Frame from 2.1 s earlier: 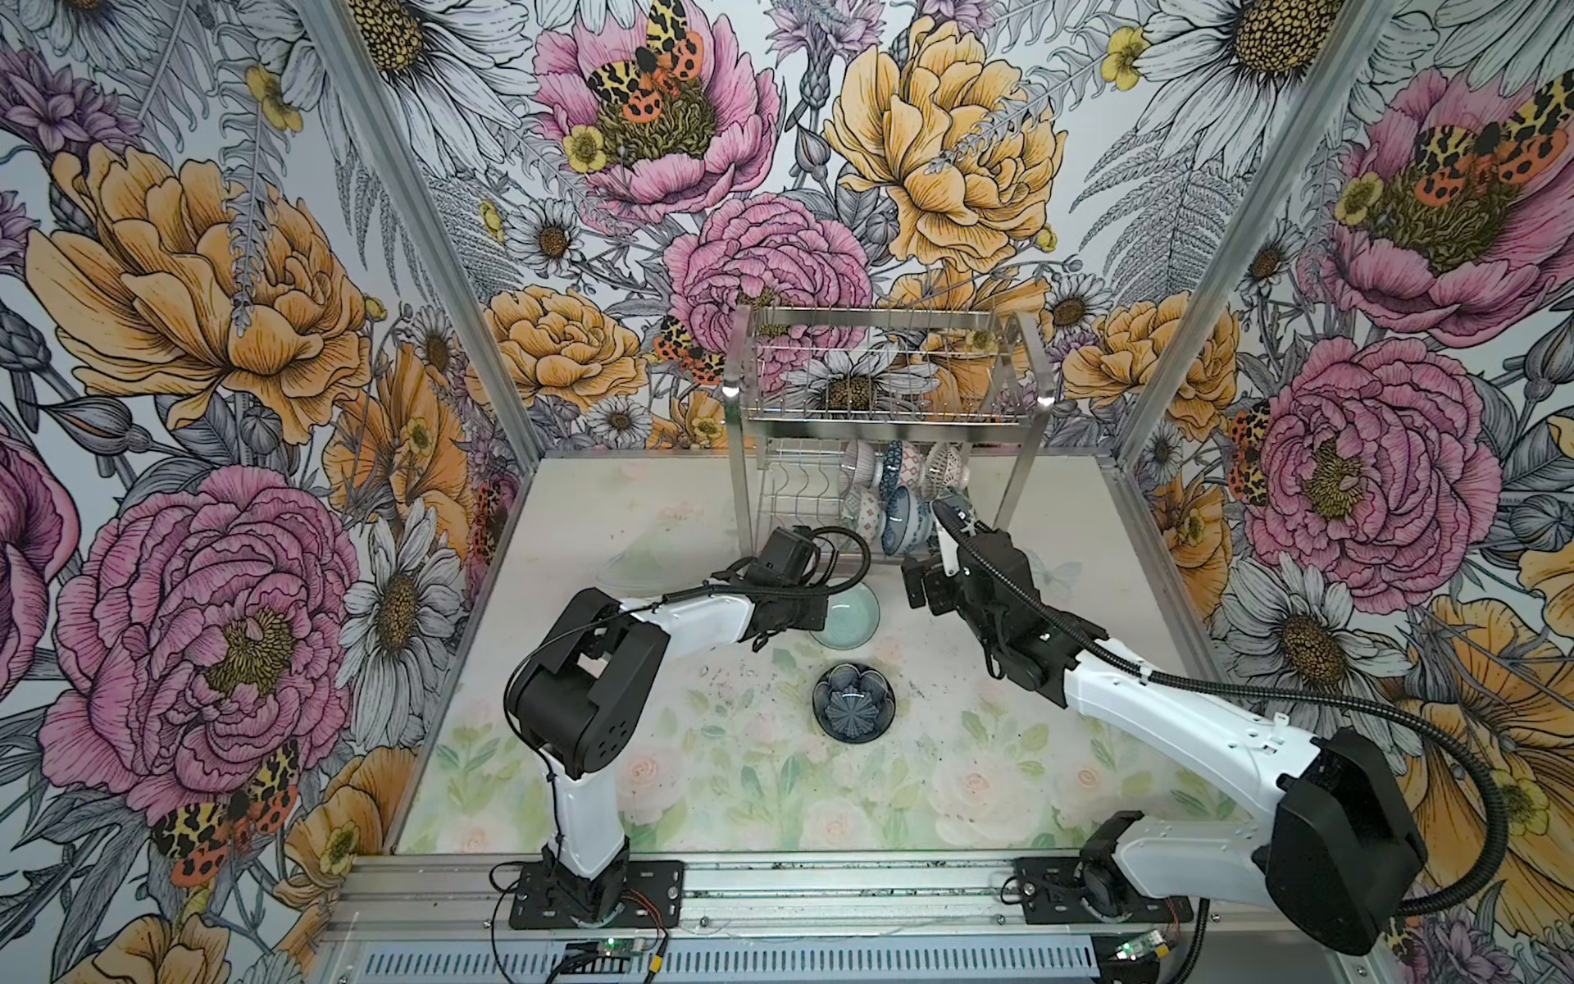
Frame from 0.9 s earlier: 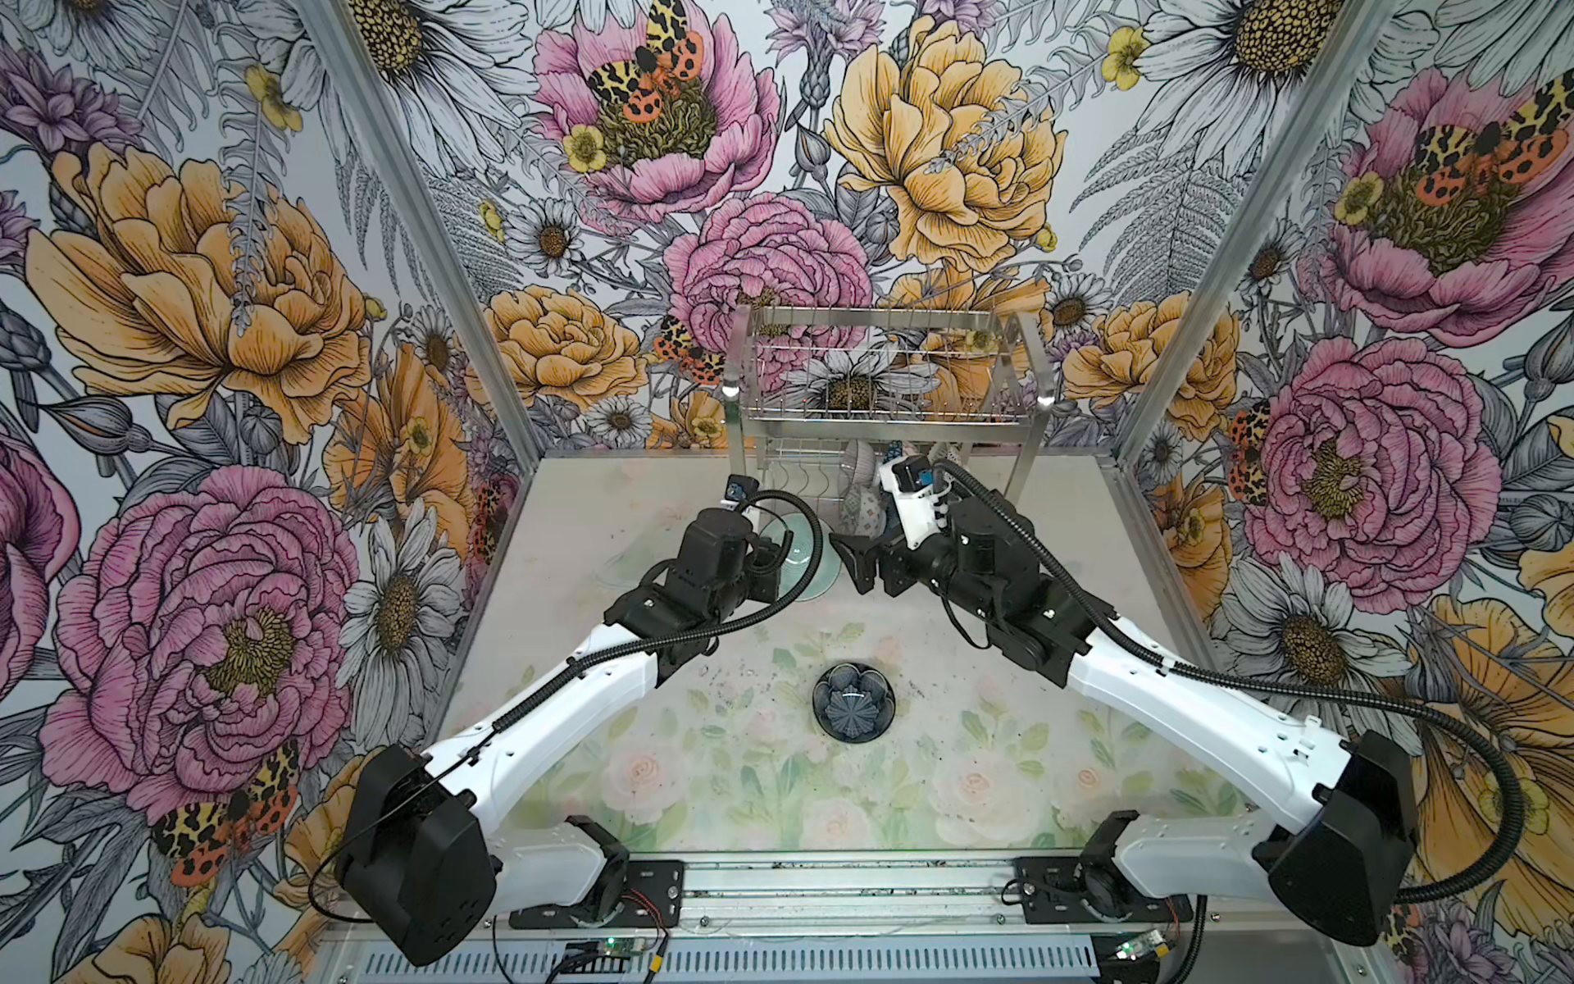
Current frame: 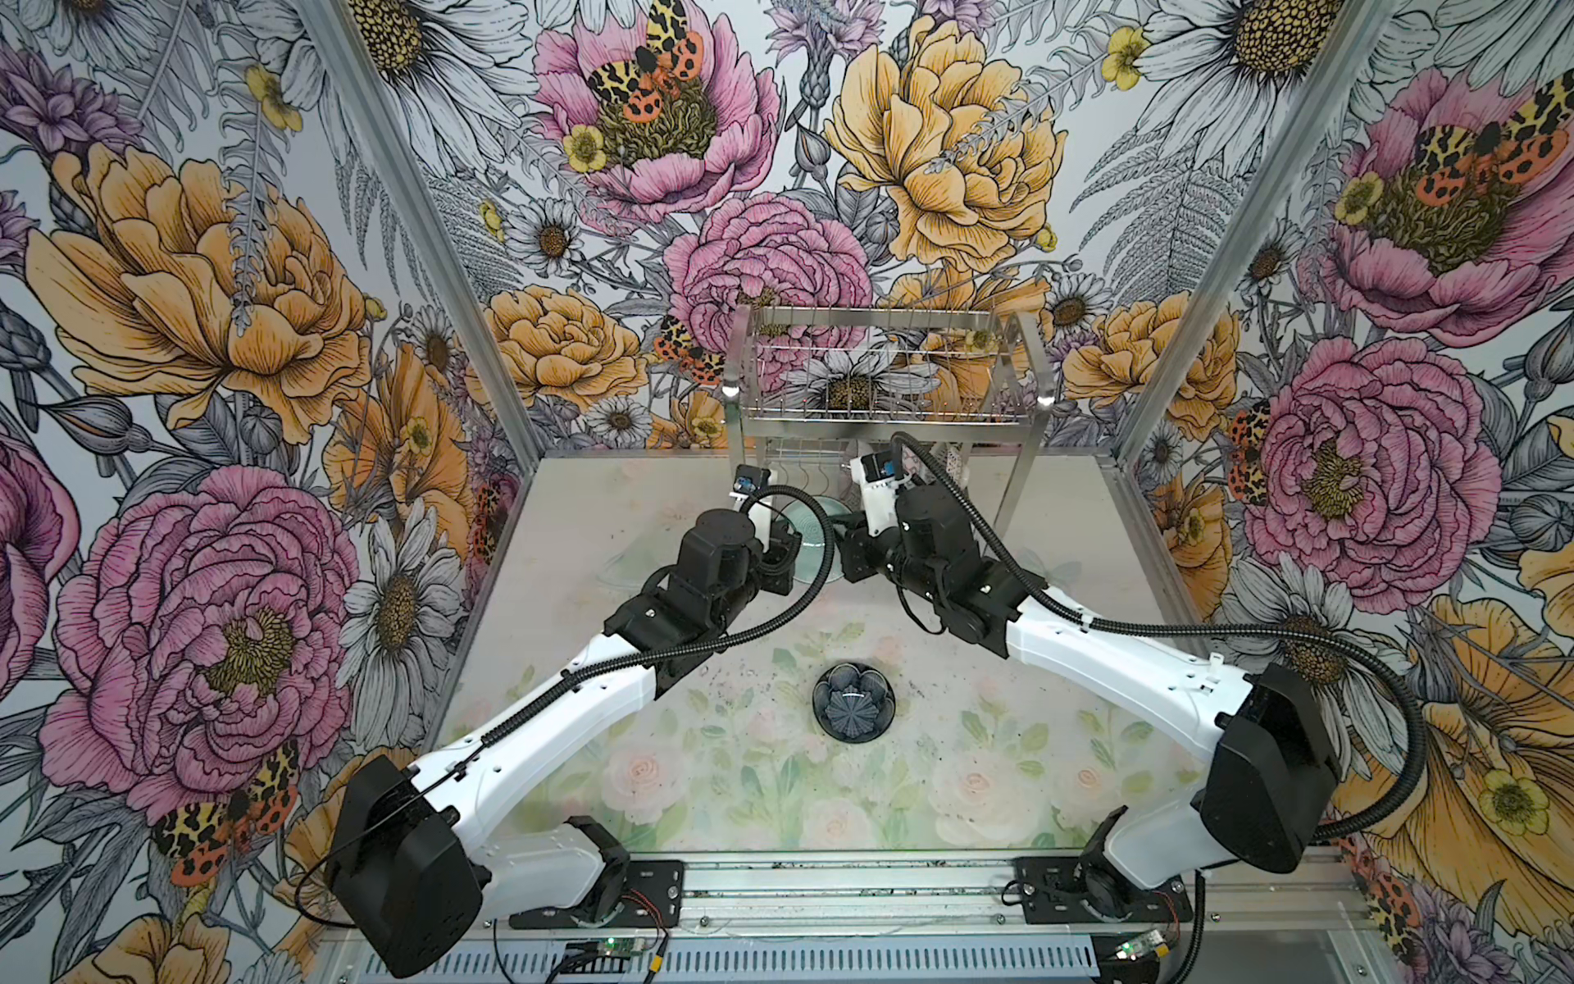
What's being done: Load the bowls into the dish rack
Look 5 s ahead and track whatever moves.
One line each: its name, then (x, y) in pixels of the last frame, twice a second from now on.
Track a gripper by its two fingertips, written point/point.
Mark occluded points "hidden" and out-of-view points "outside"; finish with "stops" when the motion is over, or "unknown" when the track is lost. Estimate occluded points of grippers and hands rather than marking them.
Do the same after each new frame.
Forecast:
left gripper: (794, 551)/(784, 556) (799, 541)/(784, 553) (755, 541)/(733, 544) (747, 549)/(722, 550) stops
right gripper: (829, 524)/(841, 522) (829, 524)/(839, 522) (817, 546)/(824, 536) (826, 504)/(835, 499) (831, 470)/(841, 469) (832, 454)/(842, 454) (833, 452)/(843, 452) (834, 450)/(844, 450) (832, 450)/(842, 450) (828, 450)/(838, 450) (816, 450)/(830, 448)

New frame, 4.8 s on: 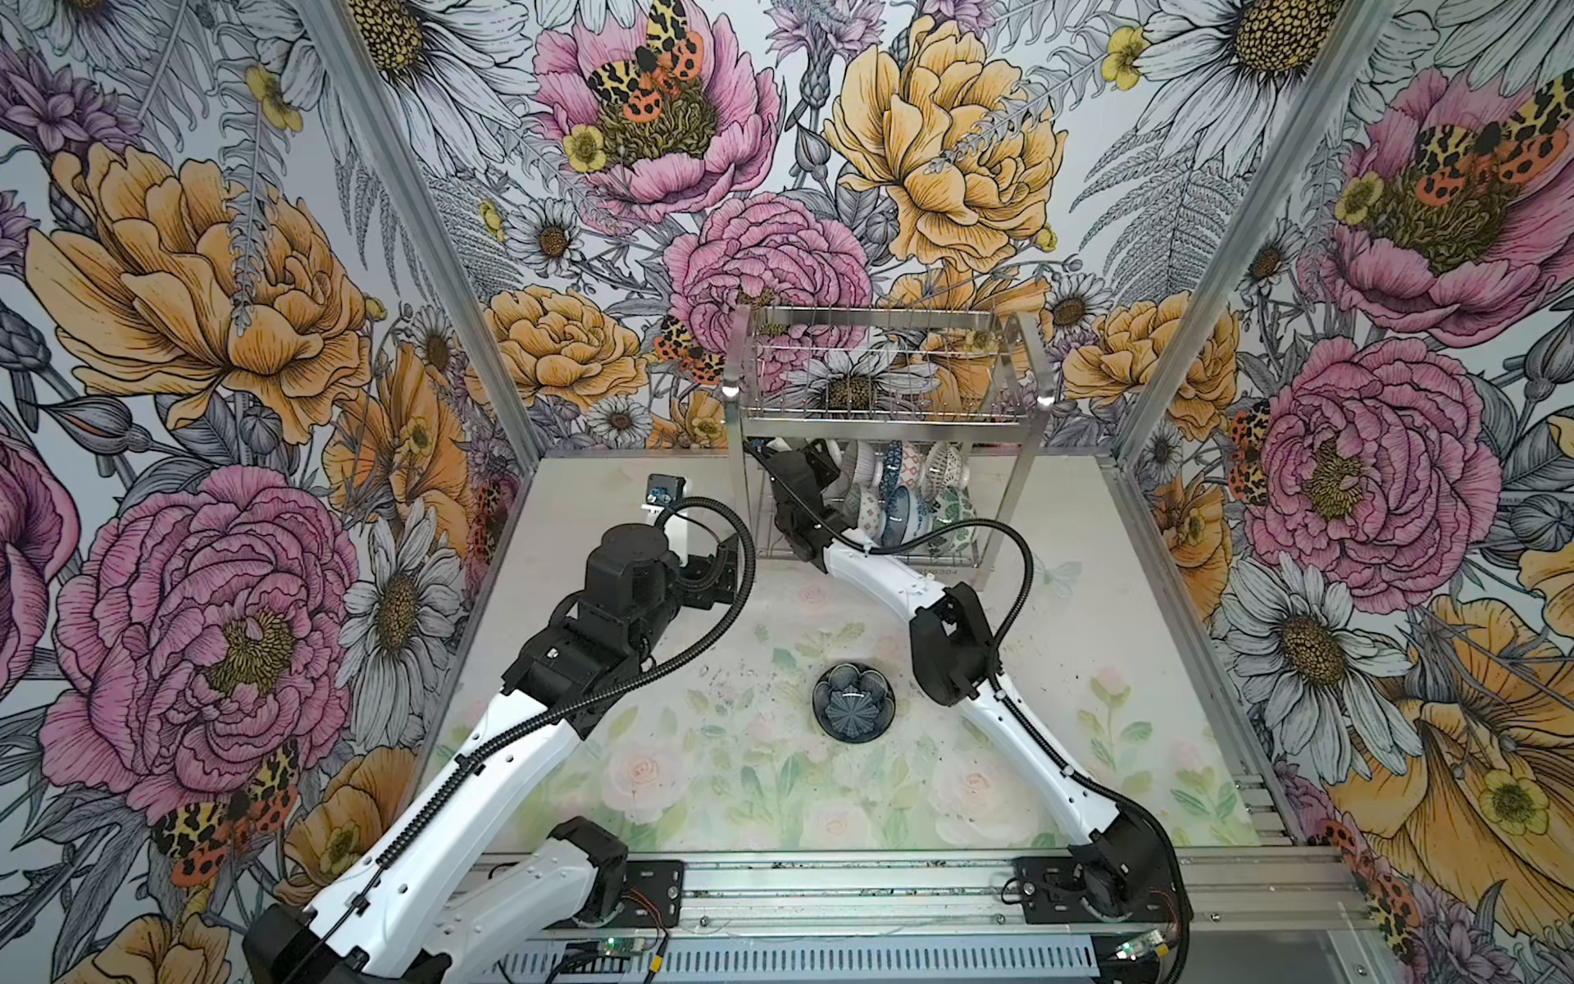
dark blue patterned bowl: (853, 701) (853, 701) (853, 701) (853, 701) (853, 701) (853, 701) (853, 701) (853, 701) (854, 699) (840, 663) (824, 591)
left gripper: (738, 549)/(711, 553) (738, 549)/(711, 553) (738, 549)/(711, 553) (739, 549)/(712, 553) (746, 553)/(719, 558) (775, 600)/(748, 605) (814, 658)/(789, 667) (835, 686)/(816, 697) (834, 685)/(820, 692) (818, 656)/(808, 661) (802, 594)/(792, 599)
right gripper: (817, 450)/(829, 448) (815, 450)/(831, 449) (821, 449)/(843, 447) (810, 474)/(835, 463) (820, 523)/(844, 507) (866, 560)/(895, 551) (893, 569)/(925, 565) (899, 568)/(931, 563) (903, 568)/(935, 563) (904, 570)/(936, 565) (892, 562)/(924, 560)

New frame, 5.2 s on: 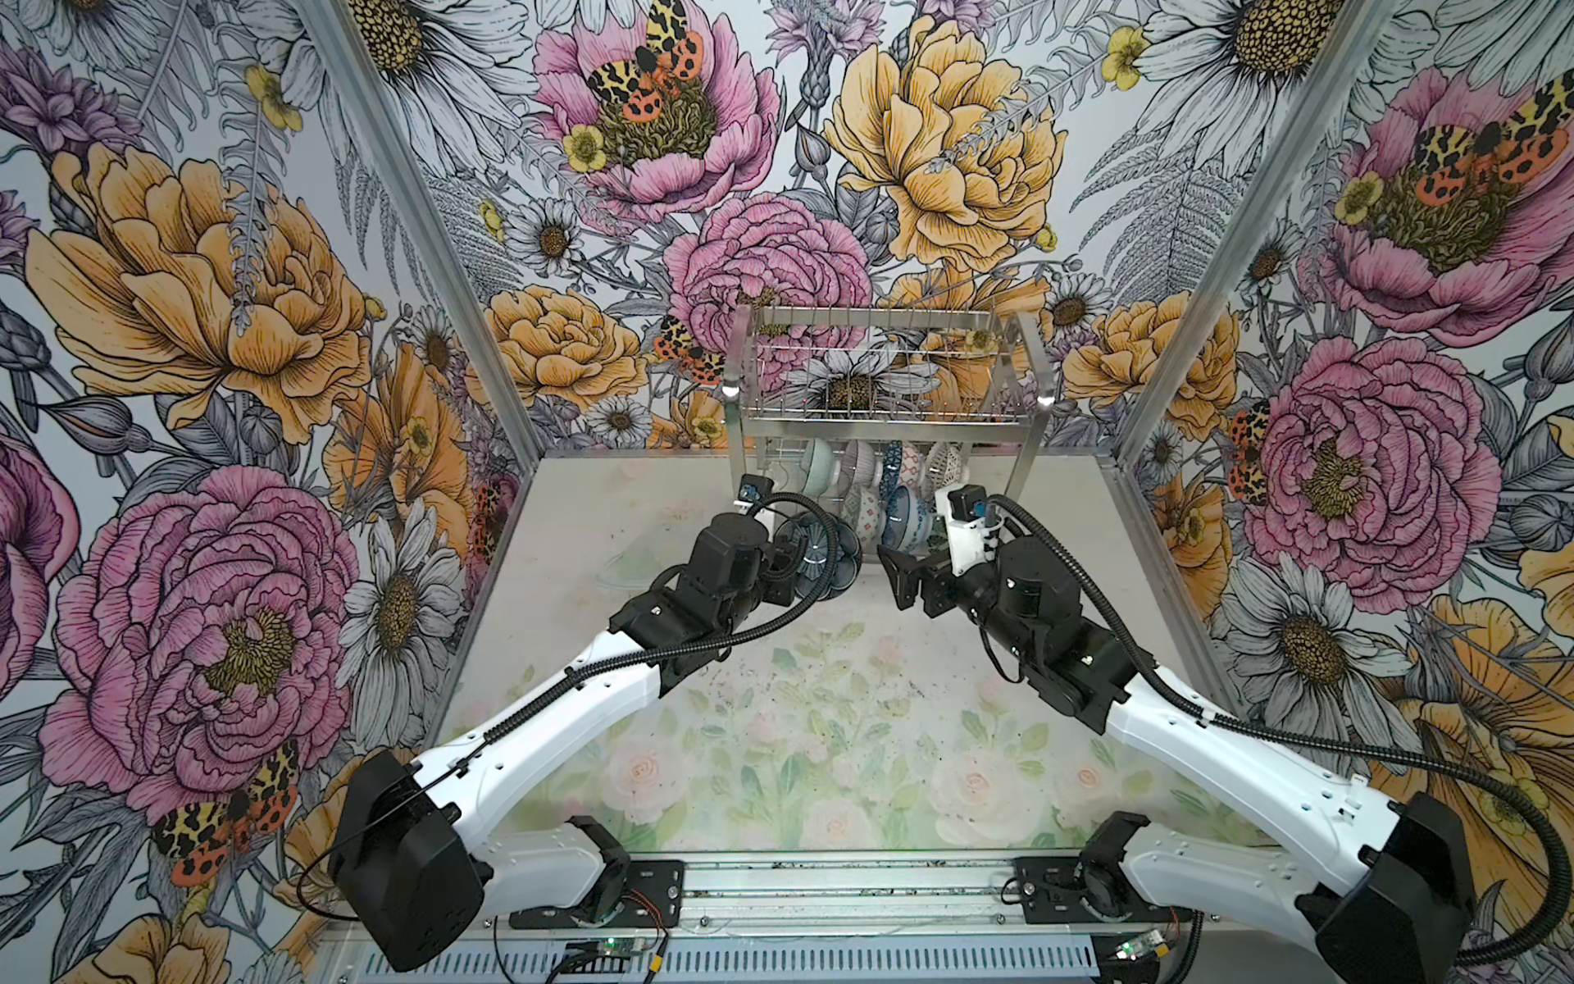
dark blue patterned bowl: (821, 556) (823, 542) (824, 536) (824, 536) (807, 514) hidden hidden hidden hidden hidden hidden
left gripper: (799, 563)/(790, 568) (801, 549)/(791, 554) (802, 544)/(792, 549) (804, 539)/(785, 551) (733, 541)/(706, 546) stops
right gripper: (883, 556)/(915, 556) (860, 537)/(889, 537) (847, 524)/(865, 524) (846, 524)/(856, 522) (819, 526)/(829, 519) (840, 507)/(850, 504) (835, 498)/(845, 495) stops

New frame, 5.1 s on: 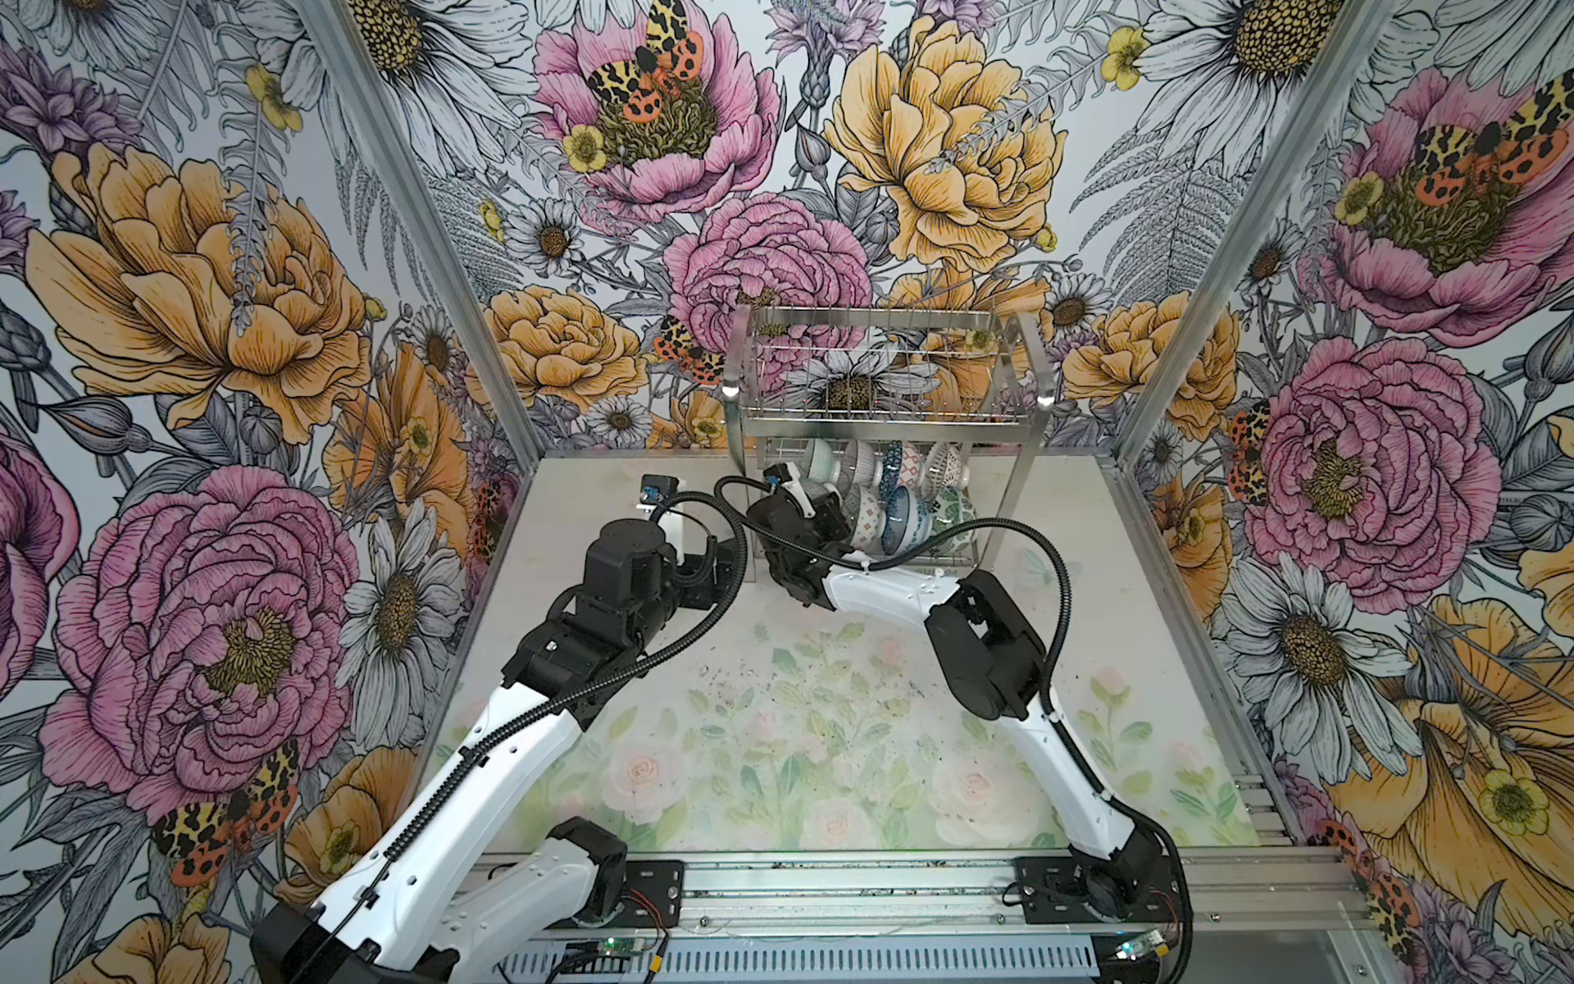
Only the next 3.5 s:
left gripper: (735, 549)/(708, 553) (735, 549)/(708, 553) (735, 549)/(708, 553) (731, 553)/(704, 557) (716, 560)/(684, 563) (693, 563)/(656, 566) (671, 565)/(634, 571) (649, 568)/(612, 576)
right gripper: (824, 504)/(834, 502) (818, 510)/(830, 507) (818, 507)/(841, 503) (818, 516)/(845, 507) (899, 550)/(930, 541) (998, 562)/(1033, 561) (1014, 569)/(1050, 570) (1030, 576)/(1067, 578)

